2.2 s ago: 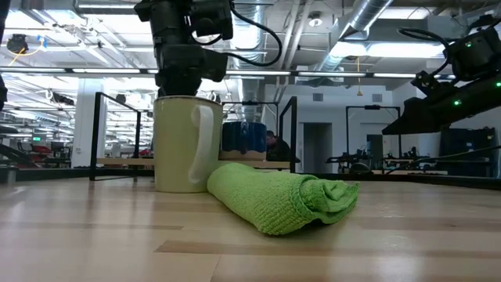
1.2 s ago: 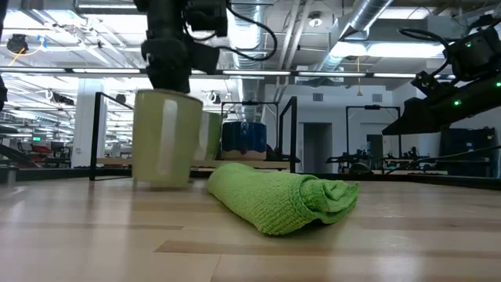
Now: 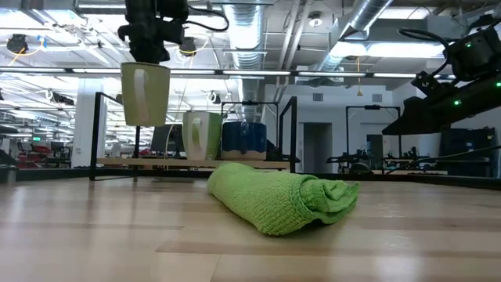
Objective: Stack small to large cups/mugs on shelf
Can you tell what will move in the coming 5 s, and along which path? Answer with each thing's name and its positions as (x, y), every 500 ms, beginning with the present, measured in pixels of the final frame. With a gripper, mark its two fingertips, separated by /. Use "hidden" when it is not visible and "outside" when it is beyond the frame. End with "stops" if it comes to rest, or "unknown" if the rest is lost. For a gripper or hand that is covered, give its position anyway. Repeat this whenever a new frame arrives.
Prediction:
large olive-green mug with white handle: (146, 94) (151, 108) (156, 121) (159, 130) (159, 131) stops
robot's left gripper: (152, 84)/(152, 84) (158, 98)/(158, 97) (162, 116)/(162, 116) (167, 119)/(166, 119) (166, 128)/(166, 128) (167, 132)/(166, 131) stops

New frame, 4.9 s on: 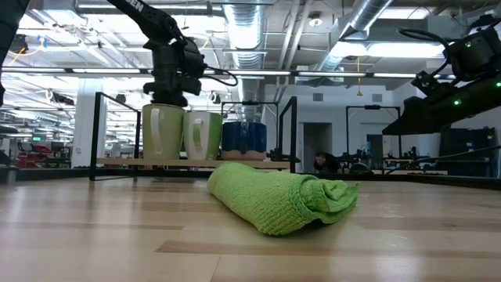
robot's left gripper: (172, 131)/(169, 130) (168, 128)/(166, 127) (177, 105)/(176, 104) (189, 59)/(189, 56) (165, 19)/(166, 16) (133, 31)/(135, 28) (119, 55)/(120, 52) (122, 64)/(123, 61) (126, 85)/(129, 83) (111, 87)/(118, 87) (96, 79)/(104, 80)
robot's right gripper: (383, 133)/(391, 134) (382, 133)/(391, 134) (383, 133)/(391, 134) (382, 133)/(391, 134) (378, 116)/(388, 118) (379, 111)/(390, 114) (379, 110)/(390, 114) (382, 96)/(392, 101) stops

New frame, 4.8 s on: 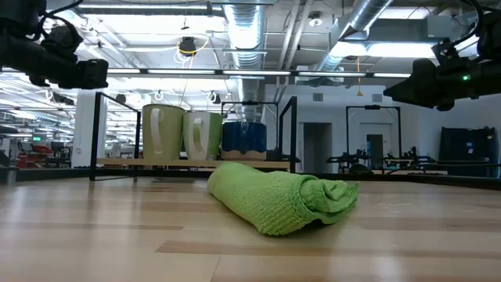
robot's left gripper: (100, 86)/(108, 87) (83, 87)/(92, 88) (79, 96)/(88, 96) (71, 96)/(81, 96) stops

